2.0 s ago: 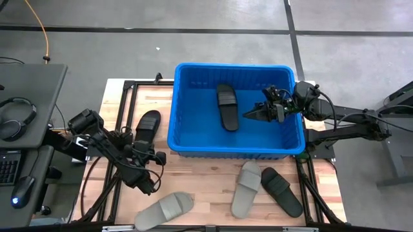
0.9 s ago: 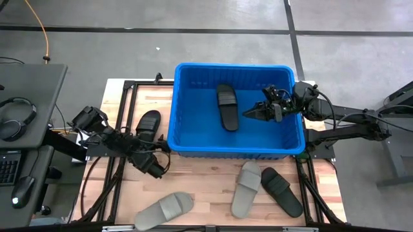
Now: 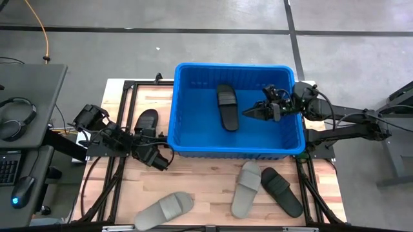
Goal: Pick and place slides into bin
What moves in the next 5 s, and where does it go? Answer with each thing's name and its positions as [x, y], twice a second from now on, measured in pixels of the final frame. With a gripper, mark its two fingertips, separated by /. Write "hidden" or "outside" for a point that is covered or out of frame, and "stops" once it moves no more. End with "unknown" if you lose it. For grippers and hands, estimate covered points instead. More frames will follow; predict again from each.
robot's right gripper: [244, 114]/[241, 113] [243, 114]/[241, 113] [243, 114]/[241, 112] [243, 102]/[241, 99] [243, 102]/[242, 99] [243, 104]/[242, 101] [243, 105]/[242, 102] [243, 102]/[242, 100] [243, 98]/[243, 97] [242, 101]/[242, 100] [242, 102]/[242, 101]

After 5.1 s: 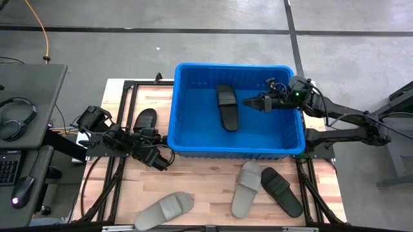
robot's left gripper: [157, 130]/[157, 130] [157, 130]/[158, 130] [160, 138]/[163, 138] [155, 137]/[161, 137] [149, 133]/[160, 133] [150, 133]/[159, 133] [150, 134]/[159, 133] [149, 132]/[157, 132] stops

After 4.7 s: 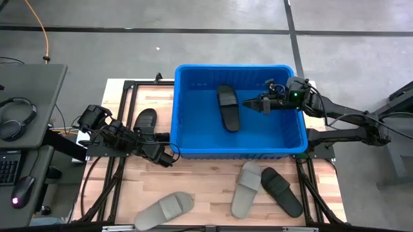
black slide sandal: [143, 130] [143, 130] [143, 130] [144, 131] [144, 131] [145, 132] [145, 132] [146, 137] [143, 133] [142, 133] [143, 141]
robot's left gripper: [146, 134]/[155, 133] [146, 134]/[155, 132] [147, 132]/[155, 131] [149, 132]/[157, 132] [148, 129]/[156, 128] [150, 126]/[158, 125] [153, 126]/[156, 126] [152, 128]/[152, 128] [152, 125]/[152, 125] [154, 126]/[155, 126] [152, 134]/[152, 134]

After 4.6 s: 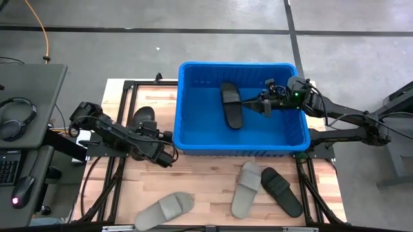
black slide sandal: [141, 133] [143, 144] [145, 154] [148, 160] [154, 132] [171, 117] [191, 109] [198, 108] [199, 108] [201, 106] [213, 100]
robot's left gripper: [152, 126]/[152, 126] [153, 138]/[153, 139] [157, 158]/[157, 158] [157, 169]/[157, 170] [162, 137]/[162, 137] [184, 119]/[184, 119] [200, 112]/[200, 112] [205, 112]/[205, 112] [206, 113]/[206, 113] [205, 108]/[205, 110] [196, 84]/[196, 91]
robot's right gripper: [242, 104]/[242, 102] [242, 105]/[242, 102] [242, 106]/[242, 103] [246, 113]/[243, 109] [256, 111]/[249, 104] [250, 107]/[247, 92] [240, 107]/[237, 92] [232, 115]/[229, 100] [230, 114]/[228, 106] [231, 111]/[230, 110] [248, 101]/[248, 100]

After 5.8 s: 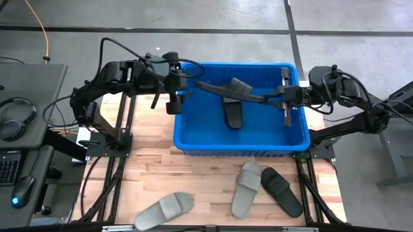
black slide sandal: [232, 92] [229, 93] [227, 96] [226, 99] [221, 91] [218, 86] [215, 87] [212, 87] stops
robot's left gripper: [193, 75]/[194, 91] [195, 81]/[196, 98] [198, 90]/[198, 104] [198, 96]/[198, 101] [197, 96]/[197, 100] [194, 96]/[195, 99] [188, 97]/[189, 100] [195, 105]/[196, 107] [193, 101]/[195, 103] [193, 101]/[195, 104] [197, 103]/[198, 106]
robot's right gripper: [258, 101]/[258, 101] [258, 103]/[258, 103] [258, 105]/[258, 105] [258, 106]/[258, 105] [260, 104]/[259, 93] [285, 87]/[286, 71] [281, 88]/[283, 74] [276, 92]/[277, 77] stops

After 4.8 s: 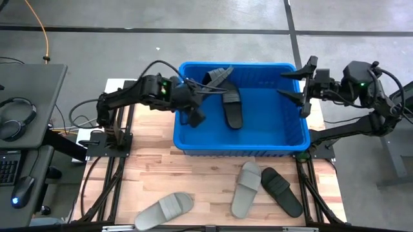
black slide sandal: [211, 87] [212, 91] [206, 99] [201, 99] [202, 102] [200, 100] [198, 101] [197, 101] [197, 100] [197, 101] [196, 110]
robot's left gripper: [194, 101]/[196, 103] [198, 104]/[199, 106] [194, 110]/[195, 112] [191, 108]/[193, 110] [193, 112]/[195, 113] [191, 106]/[193, 108] [192, 107]/[193, 109] [191, 105]/[192, 107] [191, 104]/[192, 106] [190, 106]/[193, 109] [191, 111]/[197, 119]

